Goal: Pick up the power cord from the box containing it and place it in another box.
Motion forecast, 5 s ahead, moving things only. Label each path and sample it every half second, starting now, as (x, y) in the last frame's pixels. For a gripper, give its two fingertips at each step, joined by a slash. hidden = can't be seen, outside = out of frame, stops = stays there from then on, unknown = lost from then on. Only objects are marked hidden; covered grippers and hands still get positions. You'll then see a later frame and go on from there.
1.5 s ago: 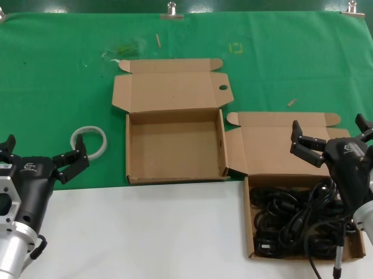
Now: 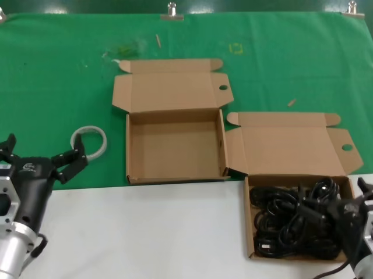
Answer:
bundled black power cord: (307, 213) (307, 213) (307, 213) (307, 213) (306, 208) (308, 170) (279, 146) (251, 121) (231, 126) (214, 139) (199, 154)
robot's left gripper: (19, 136)/(81, 136) (25, 134)/(76, 134) (37, 130)/(67, 130) (48, 128)/(58, 128) (51, 128)/(55, 128) stops
robot's right gripper: (300, 187)/(357, 182) (290, 185)/(341, 188) (299, 183)/(342, 192) (307, 185)/(336, 192) (316, 172)/(329, 175) (326, 128)/(333, 130) (278, 61)/(284, 63) (251, 76)/(256, 78) (224, 89)/(229, 90) (199, 98)/(204, 98) (200, 113)/(207, 114)

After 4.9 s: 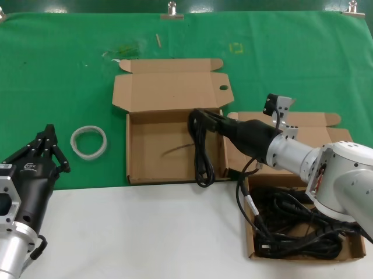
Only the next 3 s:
bundled black power cord: (200, 149) (207, 154) stops
robot's left gripper: (51, 128)/(55, 128) (51, 128)/(55, 128) (51, 128)/(55, 128) (50, 128)/(55, 128) (43, 129)/(62, 129) (33, 131)/(70, 131) (21, 135)/(79, 135)
robot's right gripper: (198, 112)/(205, 112) (205, 97)/(220, 98) (173, 35)/(202, 31) (175, 53)/(215, 46) (188, 79)/(232, 72) (209, 98)/(255, 91) (236, 112)/(287, 107)

